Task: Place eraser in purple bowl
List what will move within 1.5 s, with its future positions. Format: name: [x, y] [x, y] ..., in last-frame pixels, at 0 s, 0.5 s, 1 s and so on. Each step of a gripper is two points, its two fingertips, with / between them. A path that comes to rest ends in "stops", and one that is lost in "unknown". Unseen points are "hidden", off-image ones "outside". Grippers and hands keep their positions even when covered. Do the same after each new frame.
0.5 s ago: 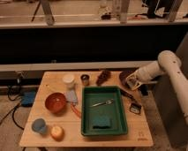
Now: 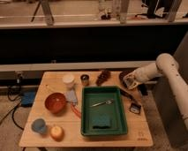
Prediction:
gray eraser: [129, 81] [124, 81] [122, 81] [121, 80]
robot's right gripper: [126, 84]/[124, 81] [122, 82]/[121, 79] [119, 82]/[118, 79] [119, 81]/[118, 78]

